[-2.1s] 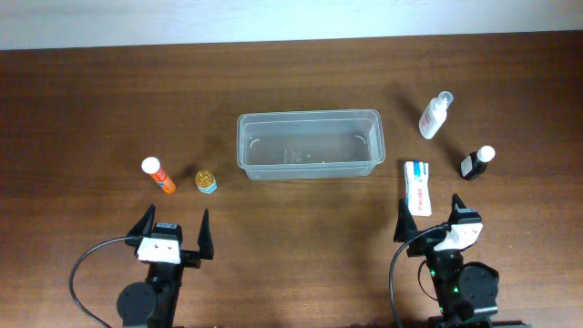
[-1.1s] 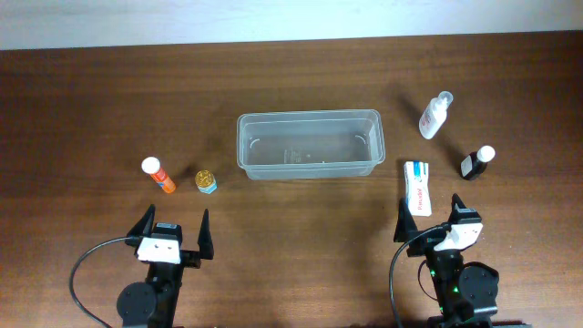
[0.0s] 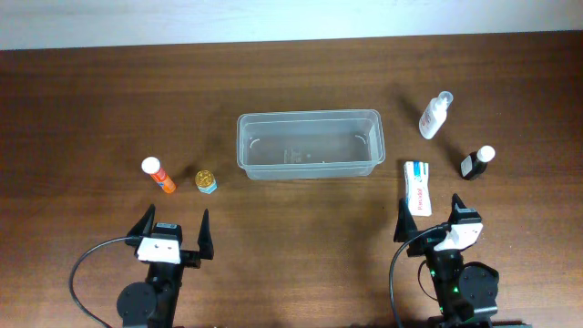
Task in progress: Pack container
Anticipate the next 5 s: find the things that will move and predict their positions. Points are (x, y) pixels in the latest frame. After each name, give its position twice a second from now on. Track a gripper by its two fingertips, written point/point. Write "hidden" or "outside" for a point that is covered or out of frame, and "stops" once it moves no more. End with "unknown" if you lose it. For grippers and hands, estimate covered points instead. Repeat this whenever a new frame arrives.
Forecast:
robot's right gripper: (403, 201)/(448, 198) (403, 201)/(448, 198) (403, 201)/(448, 198) (403, 201)/(448, 198) (403, 201)/(448, 198) (403, 201)/(448, 198) (403, 201)/(448, 198) (403, 201)/(448, 198) (386, 208)/(428, 192) (412, 204)/(463, 196) (412, 182)/(463, 174)

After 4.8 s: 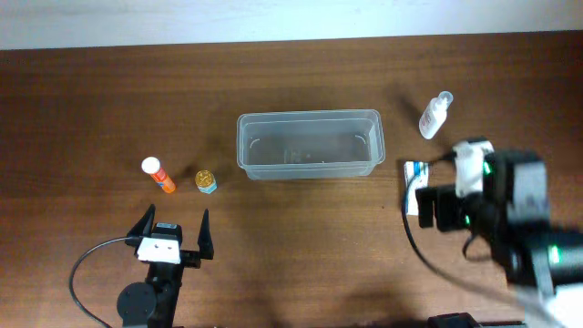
white Panadol box: (417, 189) (417, 189) (417, 189) (417, 189) (417, 189) (417, 189) (421, 185) (424, 181) (427, 177) (404, 141) (377, 112)
robot's right gripper: (418, 193)/(470, 185) (409, 188)/(456, 182) (404, 177)/(448, 177) (399, 189)/(439, 189) (397, 190)/(435, 191) (400, 192)/(432, 192) (401, 194)/(428, 194) (407, 194)/(423, 193) (415, 183)/(430, 182) (404, 141)/(419, 143) (361, 112)/(375, 116)

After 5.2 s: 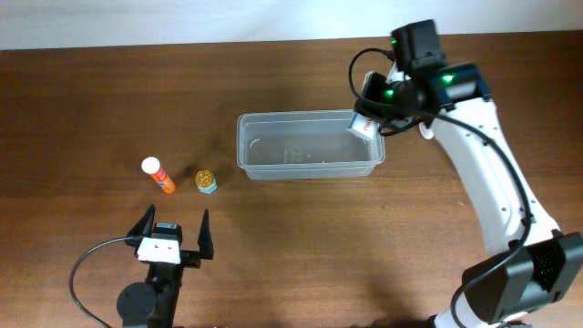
white Panadol box: (373, 109) (341, 126) (341, 134) (338, 136) (336, 139) stops
robot's right gripper: (357, 106)/(370, 113) (331, 117)/(339, 130) (336, 126)/(341, 140) (333, 131)/(338, 147) (328, 123)/(336, 148) (315, 109)/(327, 137) (398, 74)/(430, 103) (436, 94)/(482, 97) (421, 111)/(461, 103) (418, 110)/(453, 103) (421, 110)/(445, 105)

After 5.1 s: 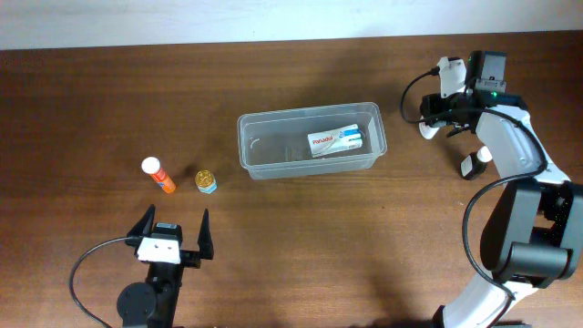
white spray bottle: (435, 116) (441, 107) (446, 98) (431, 94) (384, 98) (340, 107) (292, 113) (269, 121) (259, 125) (257, 124) (255, 120)
robot's right gripper: (423, 109)/(444, 105) (431, 107)/(442, 106) (446, 96)/(454, 96) (447, 70)/(455, 70) (381, 84)/(389, 84) (335, 91)/(344, 89) (287, 101)/(295, 99) (265, 106)/(274, 105) (254, 120)/(262, 118) (253, 115)/(261, 114) (250, 109)/(258, 109)

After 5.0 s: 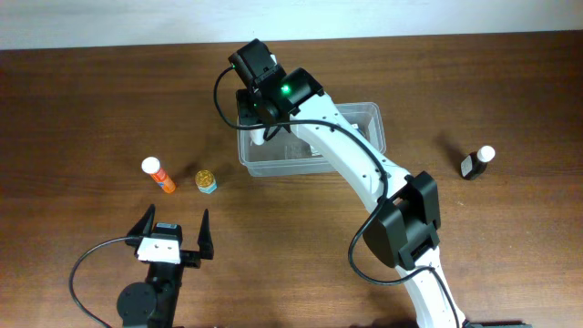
white spray bottle: (255, 120) (256, 122) (257, 127) (256, 130) stops
robot's right gripper: (250, 109)/(258, 109) (252, 110)/(260, 110) (256, 120)/(264, 119) (254, 119)/(262, 118) (252, 120)/(260, 119) (252, 123)/(261, 122) (248, 125)/(266, 122) (242, 109)/(268, 105) (323, 75)/(369, 75) (463, 93)/(517, 108) (507, 112)/(563, 125)

